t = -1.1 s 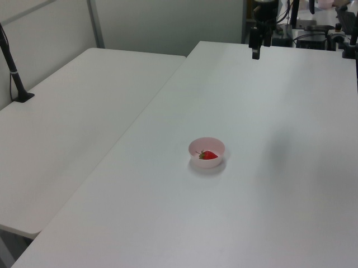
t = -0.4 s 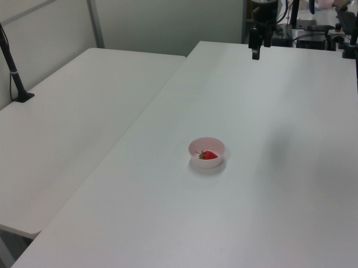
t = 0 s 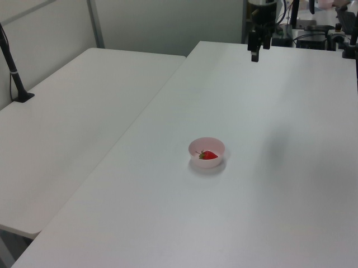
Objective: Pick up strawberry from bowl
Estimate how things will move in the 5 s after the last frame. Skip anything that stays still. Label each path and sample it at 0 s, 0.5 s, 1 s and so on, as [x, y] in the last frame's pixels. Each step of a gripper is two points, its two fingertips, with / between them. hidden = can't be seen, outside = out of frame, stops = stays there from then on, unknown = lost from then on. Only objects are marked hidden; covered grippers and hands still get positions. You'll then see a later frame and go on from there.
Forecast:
red strawberry: [208, 156] [208, 156] [208, 156] [208, 156] [208, 156] [208, 152] [206, 146] [213, 121] [222, 106] [229, 105] [228, 111]
gripper: [266, 50]/[255, 61] [245, 68]/[235, 80] [226, 103]/[217, 114] [215, 135]/[206, 147] [213, 143]/[204, 153] [211, 152]/[202, 162] [204, 142]/[198, 149] [211, 118]/[206, 125] [220, 103]/[215, 109] [228, 101]/[224, 108] [229, 88]/[220, 101]

